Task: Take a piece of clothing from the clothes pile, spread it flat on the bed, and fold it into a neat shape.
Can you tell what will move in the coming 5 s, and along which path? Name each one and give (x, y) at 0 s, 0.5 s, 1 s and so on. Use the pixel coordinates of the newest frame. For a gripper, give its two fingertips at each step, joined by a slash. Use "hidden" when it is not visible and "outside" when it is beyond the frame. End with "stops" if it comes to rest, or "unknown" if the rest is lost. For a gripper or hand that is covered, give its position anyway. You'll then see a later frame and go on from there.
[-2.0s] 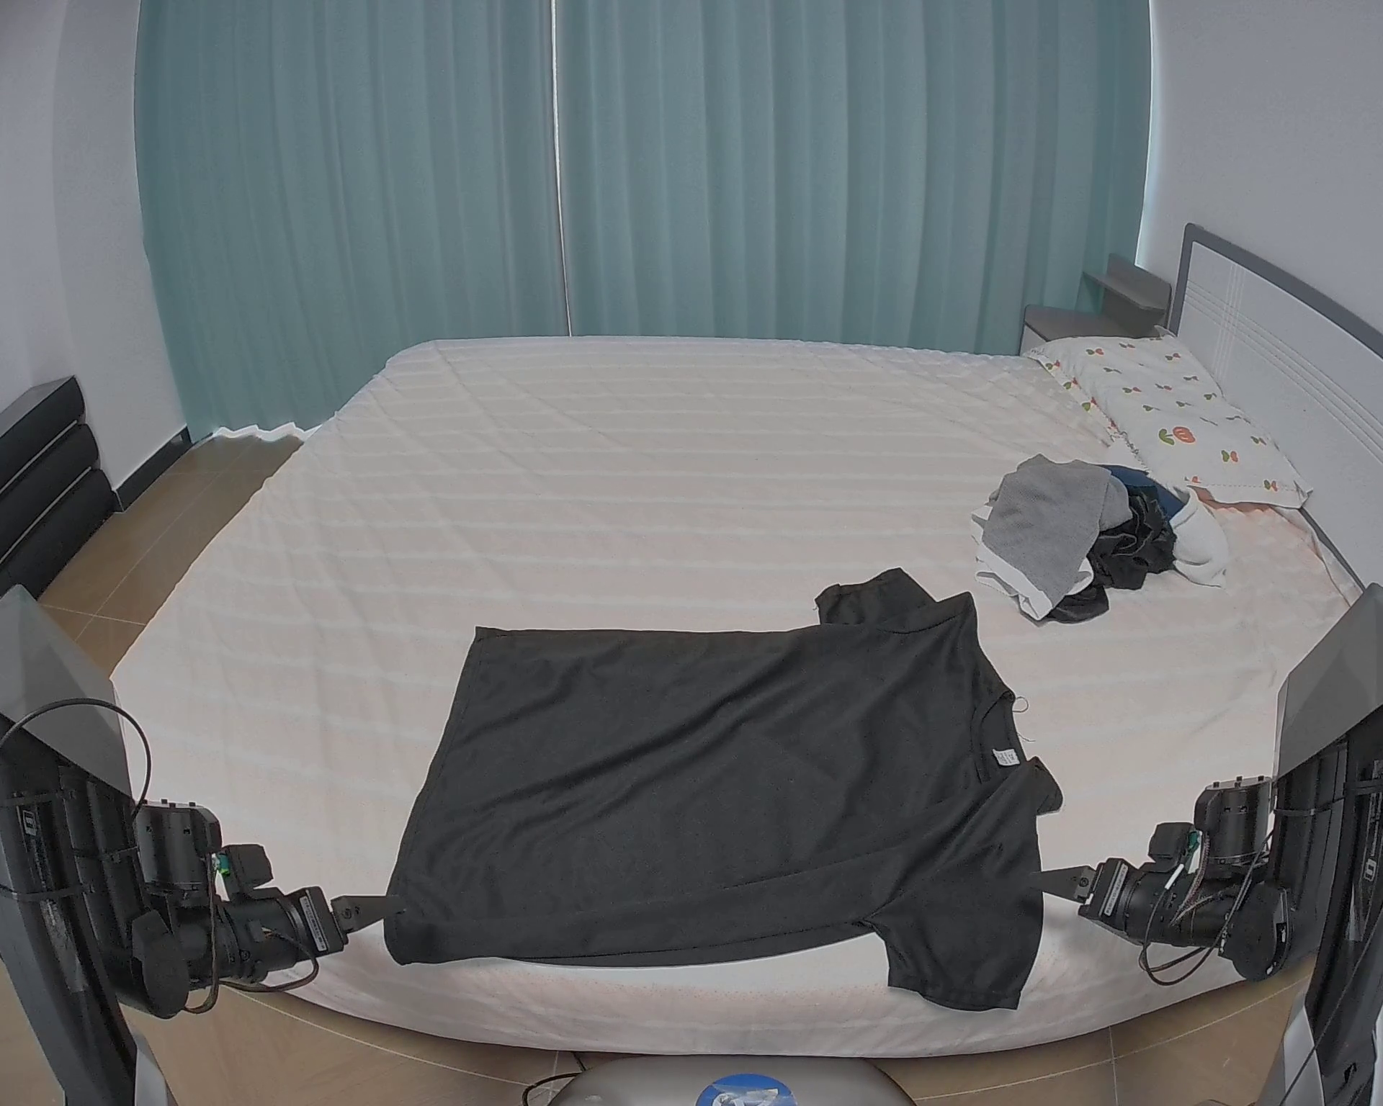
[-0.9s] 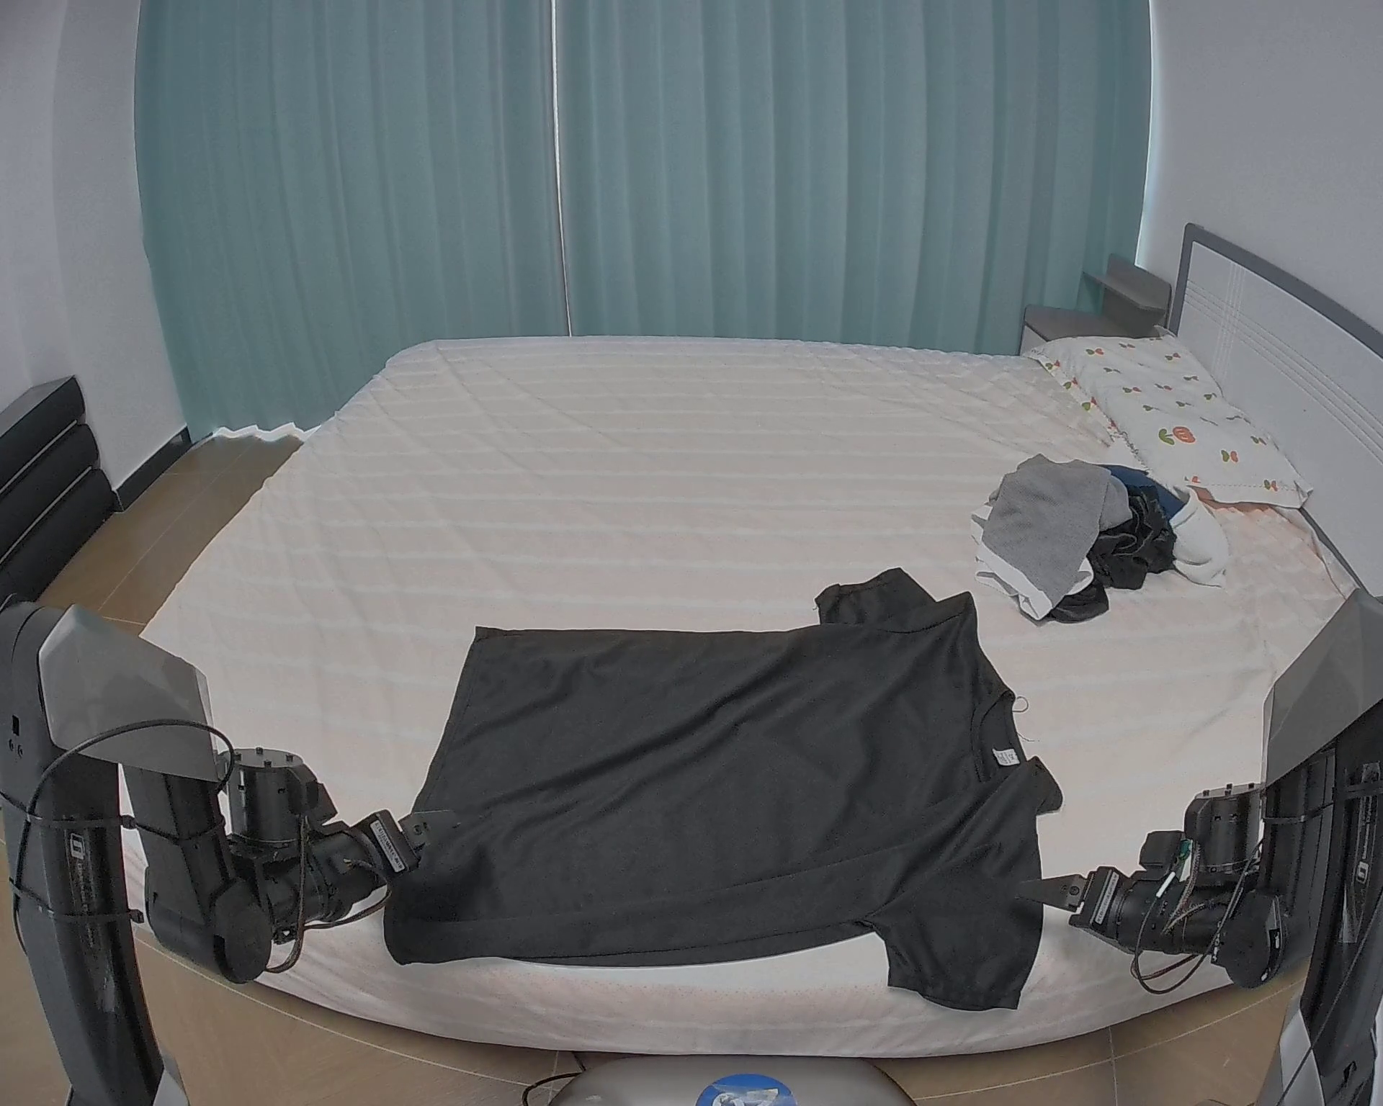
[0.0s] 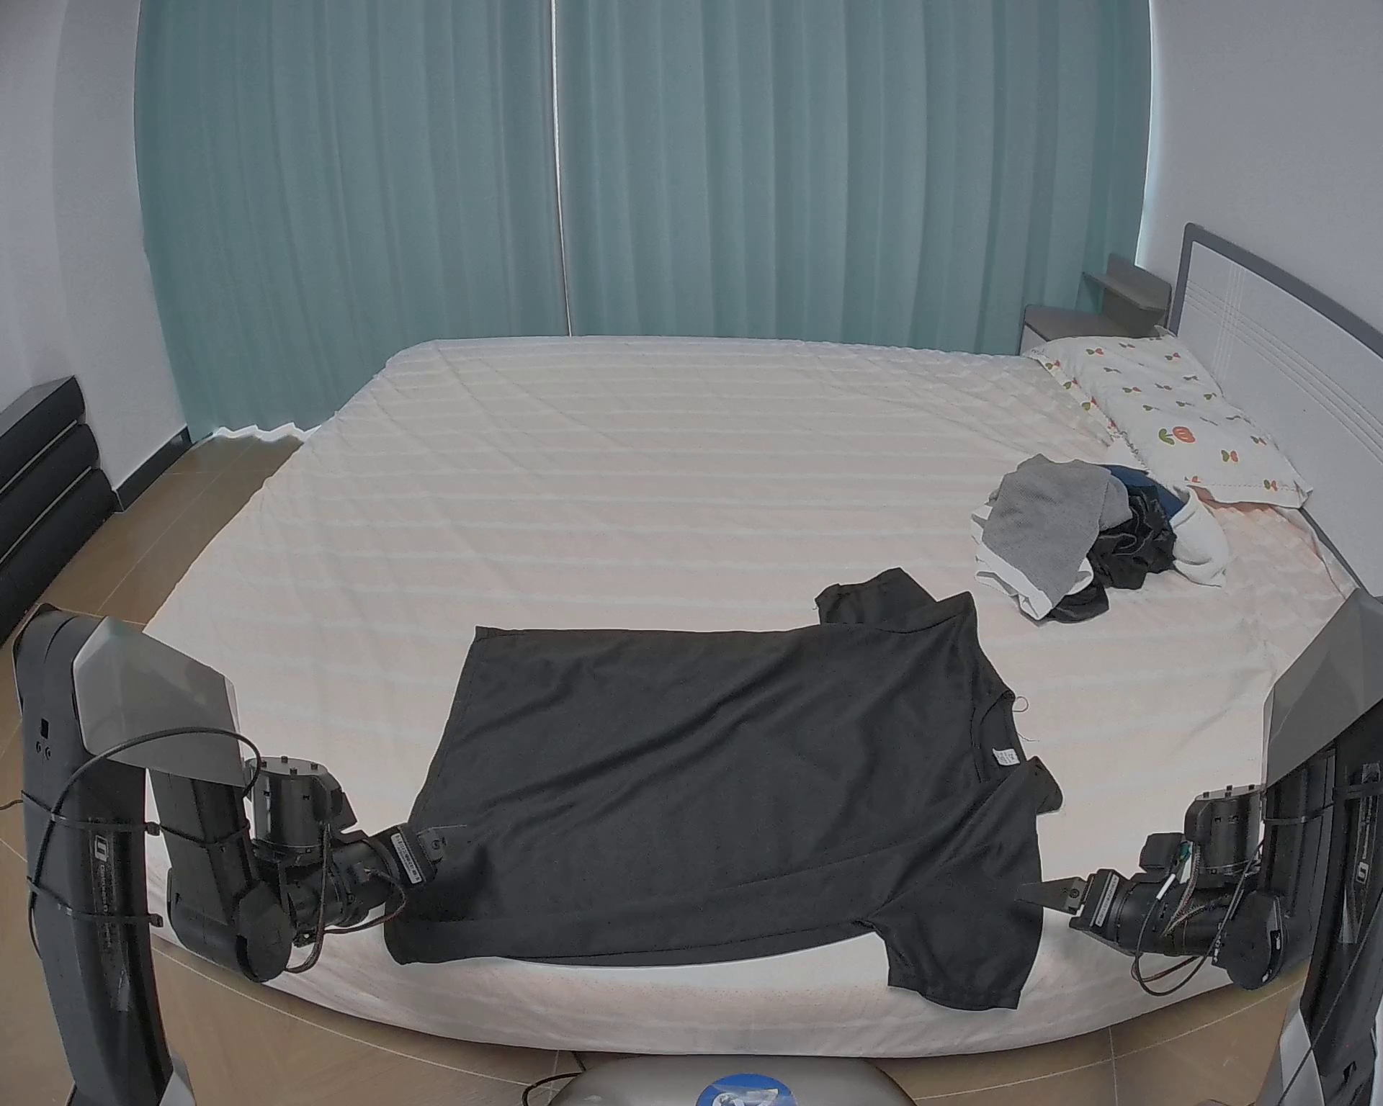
robot's left gripper: (393, 860)/(465, 830) (414, 821)/(417, 819) (390, 762)/(393, 759) (394, 739)/(397, 736) (399, 716)/(402, 713) (410, 738)/(424, 724) (401, 785)/(452, 737) (402, 850)/(466, 835) (402, 864)/(471, 856) (423, 862)/(431, 861) (393, 879)/(397, 879)

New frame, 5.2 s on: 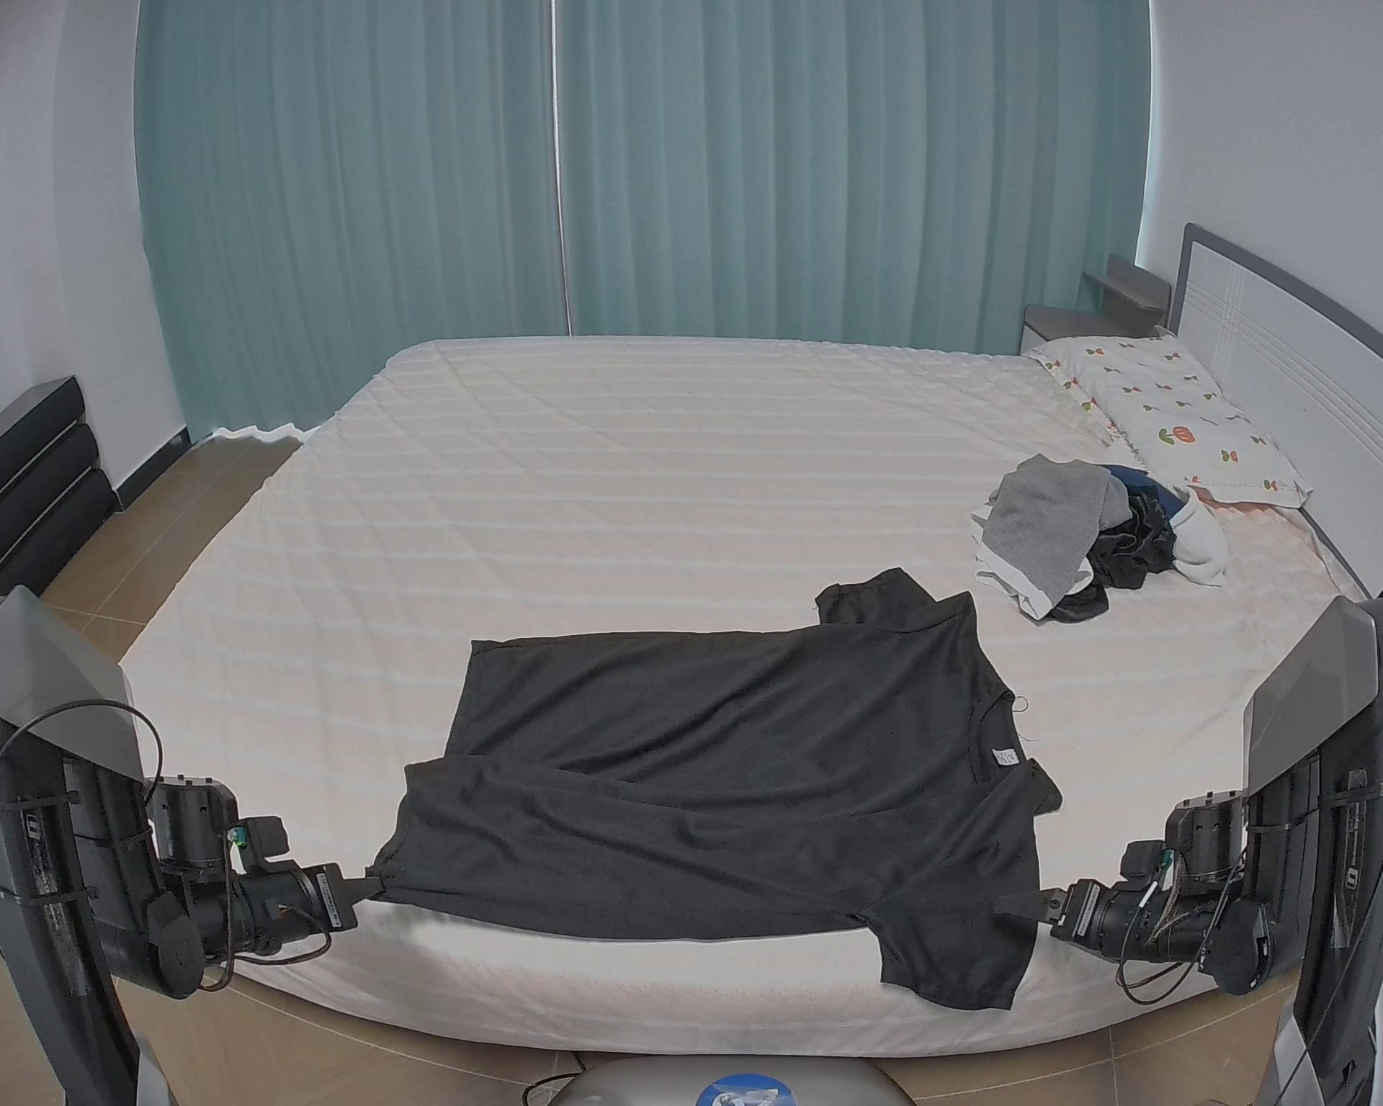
robot's left gripper: (375, 882)/(379, 881) (359, 912)/(363, 912) (359, 938)/(362, 938) (362, 939)/(366, 940) (371, 949)/(386, 952) (368, 932)/(436, 942) (418, 914)/(487, 910) (437, 924)/(509, 924) (450, 924)/(488, 924) (411, 929)/(416, 929) (370, 931)/(375, 932)
robot's right gripper: (1003, 899)/(1057, 926) (987, 889)/(1045, 913) (1016, 901)/(1020, 903) (1074, 895)/(1077, 896) (1097, 883)/(1099, 885) (1093, 891)/(1096, 892) (1085, 896)/(1088, 897) (1084, 897)/(1087, 898) (1084, 897)/(1086, 898) (1088, 895)/(1091, 896) (1092, 933)/(1095, 933)

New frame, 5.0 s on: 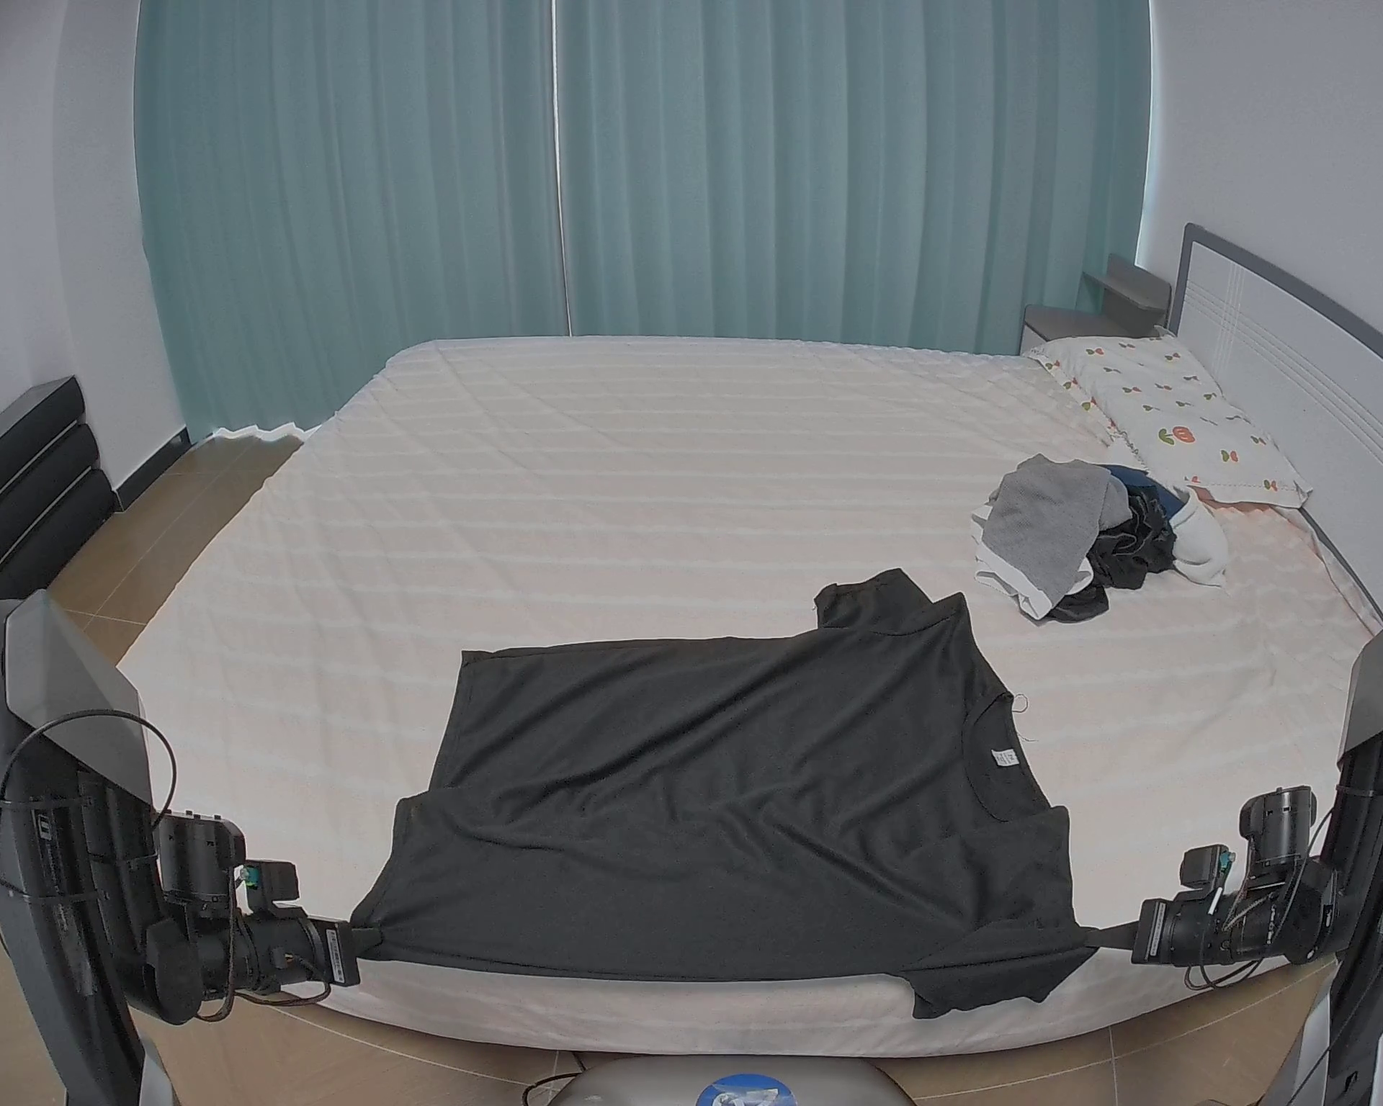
robot's left gripper: (370, 931)/(375, 932) (358, 975)/(363, 977) (380, 934)/(384, 934) (361, 876)/(366, 873) (354, 793)/(358, 788) (340, 888)/(346, 886) (325, 948)/(331, 948) (331, 936)/(337, 935) (364, 851)/(369, 847) (381, 841)/(386, 837) (397, 833)/(402, 829)
robot's right gripper: (1092, 933)/(1095, 933) (1098, 963)/(1102, 963) (1103, 938)/(1106, 937) (1117, 855)/(1120, 856) (1129, 834)/(1131, 834) (1125, 892)/(1128, 892) (1121, 948)/(1124, 948) (1126, 928)/(1129, 928) (1099, 830)/(1101, 831) (1058, 795)/(1061, 797) (1047, 774)/(1049, 776)

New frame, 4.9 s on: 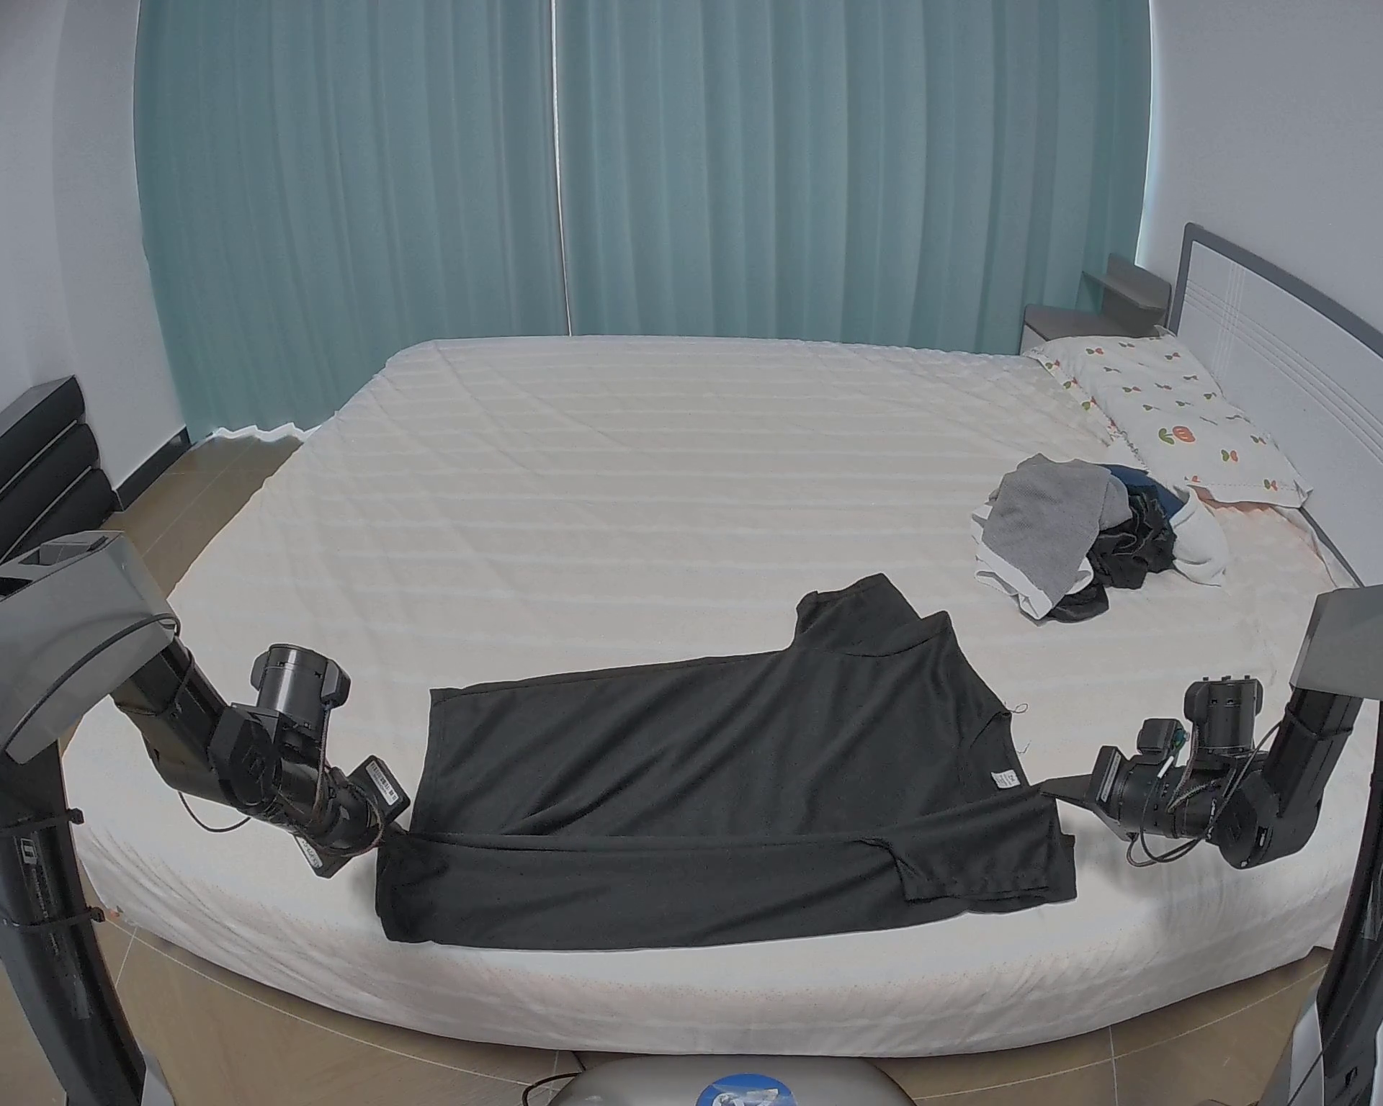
black T-shirt: (730, 793) (730, 792) (730, 791) (728, 791) (761, 797) (763, 828) (763, 838) (762, 836) (759, 832) (756, 828) (752, 822)
robot's left gripper: (396, 836)/(400, 832) (390, 849)/(427, 817) (373, 857)/(438, 793) (358, 833)/(415, 760) (353, 823)/(408, 748) (374, 804)/(427, 724) (399, 736)/(453, 663) (429, 734)/(490, 681) (443, 755)/(508, 710) (454, 717)/(458, 714) (429, 659)/(432, 656)
robot's right gripper: (1049, 780)/(1051, 782) (1031, 785)/(1046, 797) (1035, 741)/(1066, 797) (1039, 731)/(1065, 793) (1037, 730)/(1064, 792) (1031, 725)/(1057, 785) (1031, 734)/(1056, 793) (1023, 747)/(1049, 805) stops

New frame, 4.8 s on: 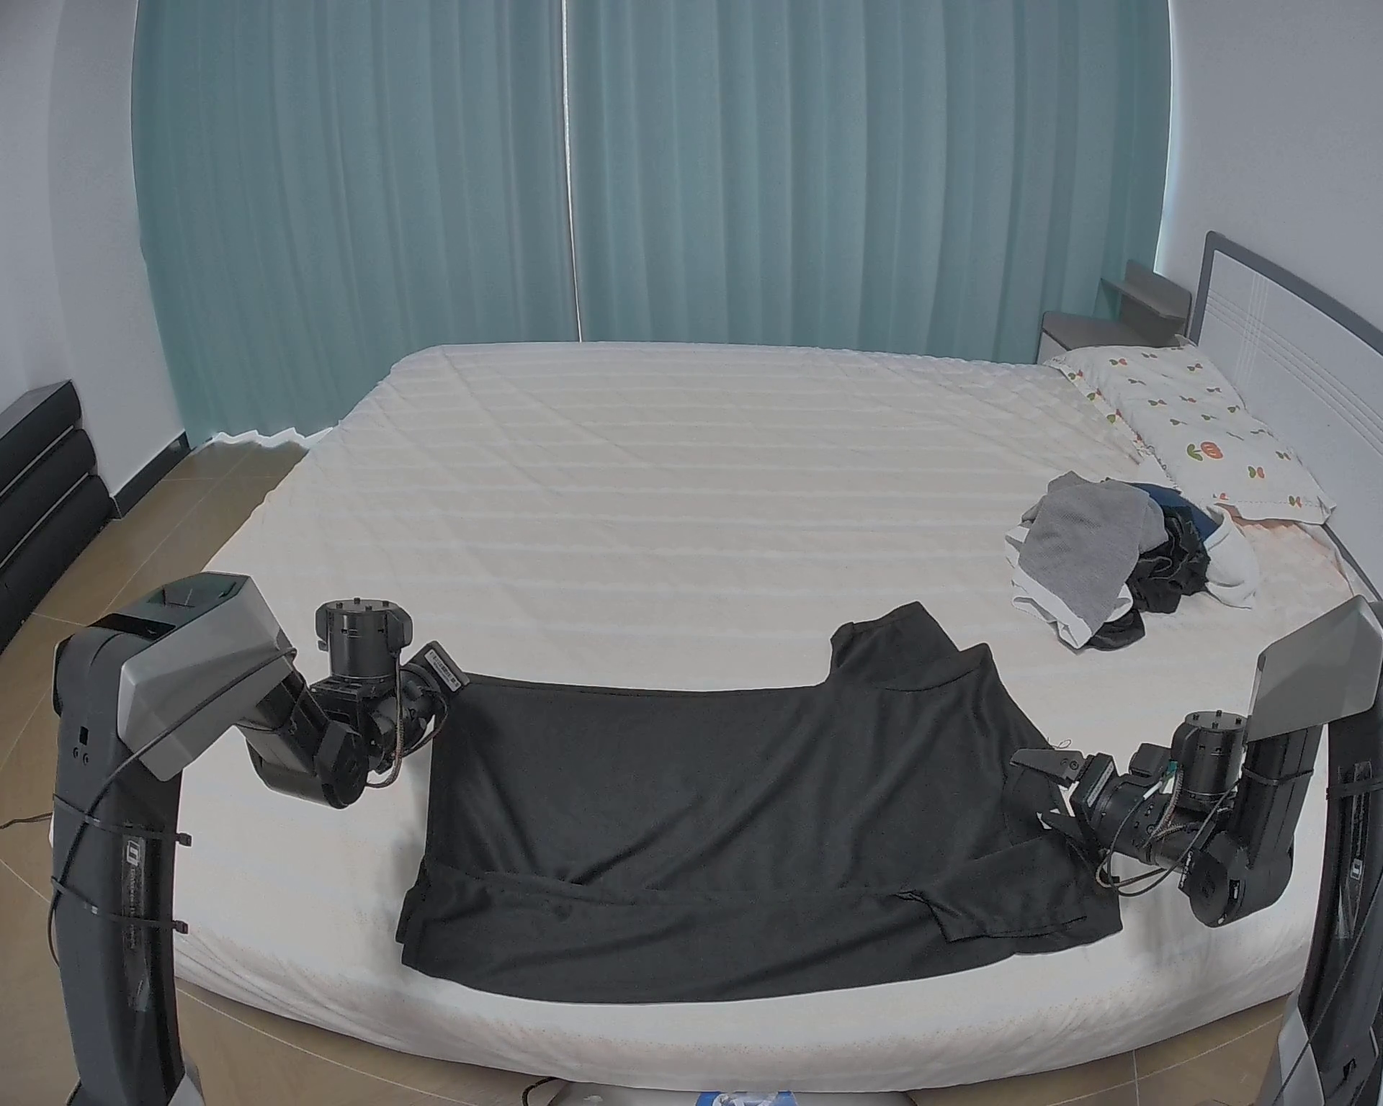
black T-shirt: (754, 825) (749, 818) (750, 820) (753, 824) (754, 825) (754, 822) (755, 804) (756, 791) (756, 810) (758, 836) (760, 845)
robot's left gripper: (438, 675)/(441, 672) (415, 639)/(418, 636) (430, 676)/(434, 673) (429, 684)/(432, 681) (426, 687)/(430, 684) (426, 685)/(429, 682) (419, 654)/(422, 651) (419, 646)/(422, 642) (420, 671)/(423, 668) (425, 714)/(428, 712) (421, 788)/(425, 788)
robot's right gripper: (1020, 751)/(1047, 808) (1020, 751)/(1047, 808) (1017, 727)/(1046, 786) (990, 633)/(1036, 687) (942, 620)/(998, 662) (975, 646)/(978, 649) (1005, 602)/(1008, 604) (1044, 586)/(1047, 589) (1048, 626)/(1050, 629) (1049, 672)/(1051, 675) (1062, 750)/(1065, 751)

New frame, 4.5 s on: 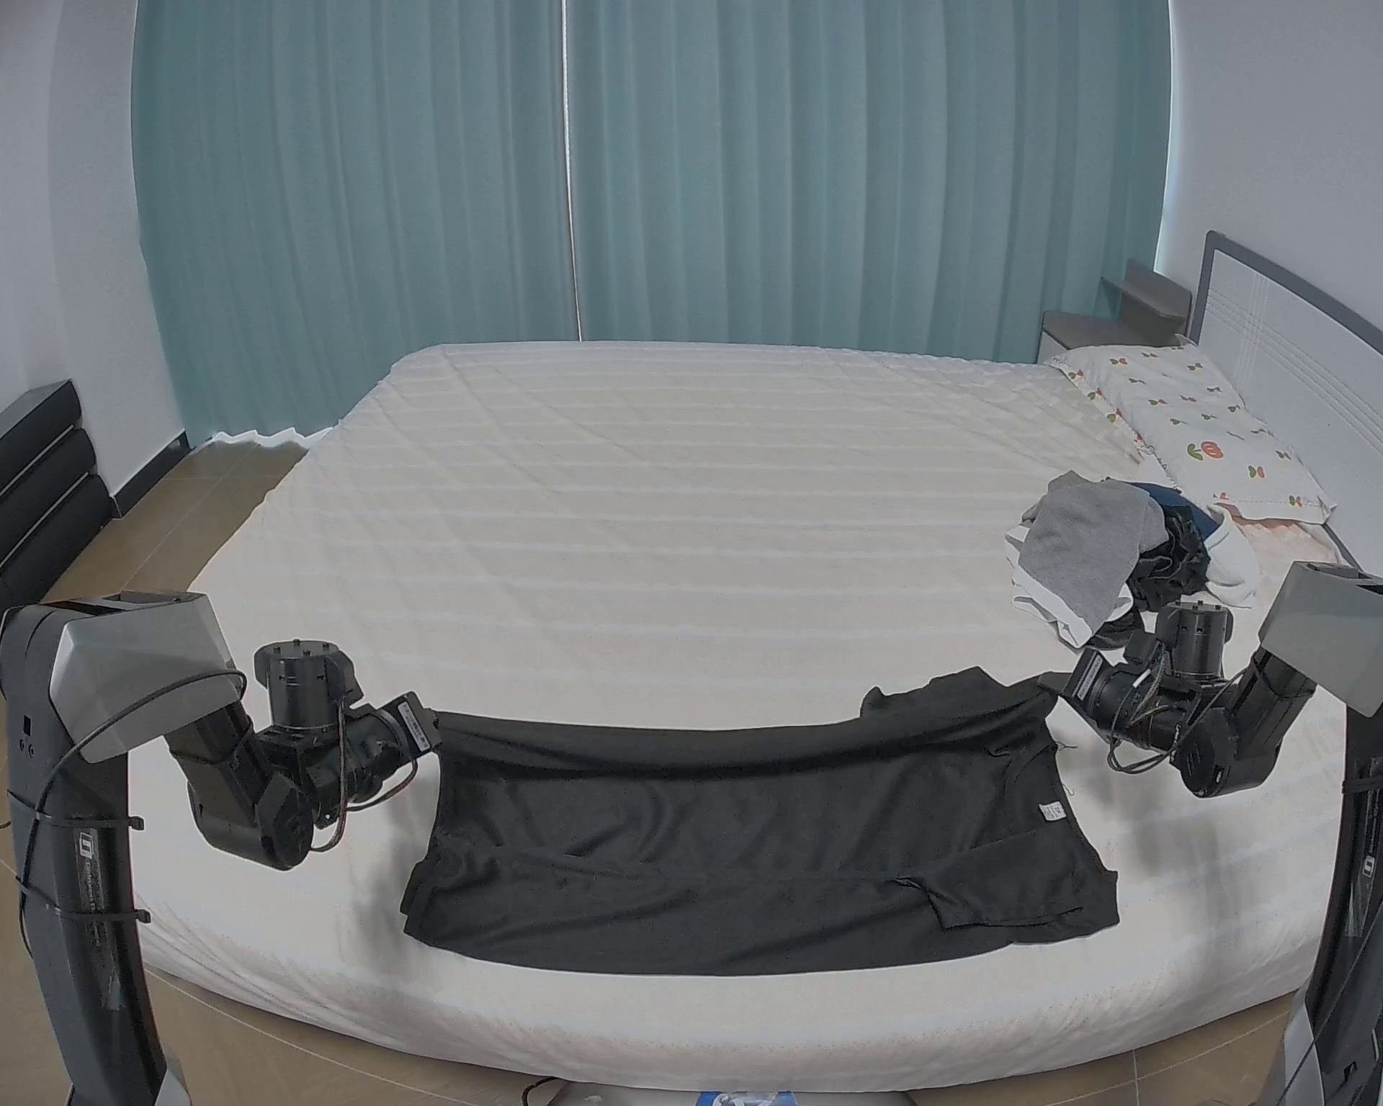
black T-shirt: (758, 836) (760, 845) (762, 855) stops
robot's left gripper: (425, 714)/(428, 712) (421, 788)/(425, 788) (422, 828)/(426, 828) (426, 841)/(430, 841) (403, 844)/(454, 846) (376, 812)/(454, 813) (359, 779)/(425, 745) (419, 767)/(475, 709) (426, 804)/(491, 760) (446, 787)/(450, 784) (444, 776)/(447, 773)
robot's right gripper: (1049, 672)/(1051, 675) (1062, 750)/(1065, 751) (1059, 789)/(1062, 791) (1071, 811)/(1073, 812) (1060, 812)/(1079, 824) (1075, 759)/(1107, 805) (1064, 726)/(1092, 775) (1048, 721)/(1076, 770) (1045, 732)/(1074, 781) (1044, 724)/(1073, 773) (1040, 714)/(1073, 764)

